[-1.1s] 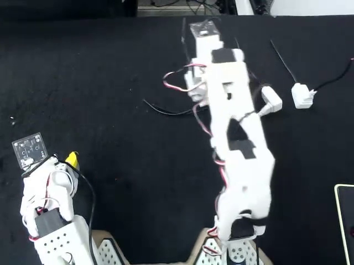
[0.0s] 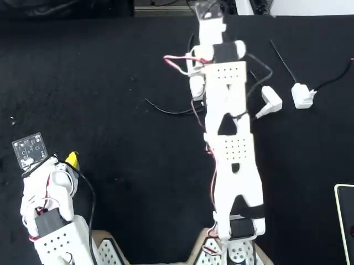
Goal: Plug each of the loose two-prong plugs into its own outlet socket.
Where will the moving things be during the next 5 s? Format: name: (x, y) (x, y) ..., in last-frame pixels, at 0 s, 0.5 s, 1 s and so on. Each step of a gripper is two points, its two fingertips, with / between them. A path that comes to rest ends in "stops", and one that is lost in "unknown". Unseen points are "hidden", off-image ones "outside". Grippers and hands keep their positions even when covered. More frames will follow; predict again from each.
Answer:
left gripper: (75, 152)/(72, 155) (75, 152)/(72, 155) (74, 157)/(70, 160) (81, 162)/(77, 164) (91, 169)/(87, 170) (93, 174)/(88, 174) (92, 179)/(87, 179) stops
right gripper: (194, 60)/(211, 60) (222, 36)/(242, 36) (245, 81)/(263, 83) (231, 141)/(242, 142) (220, 160)/(229, 161) (216, 180)/(224, 181) stops

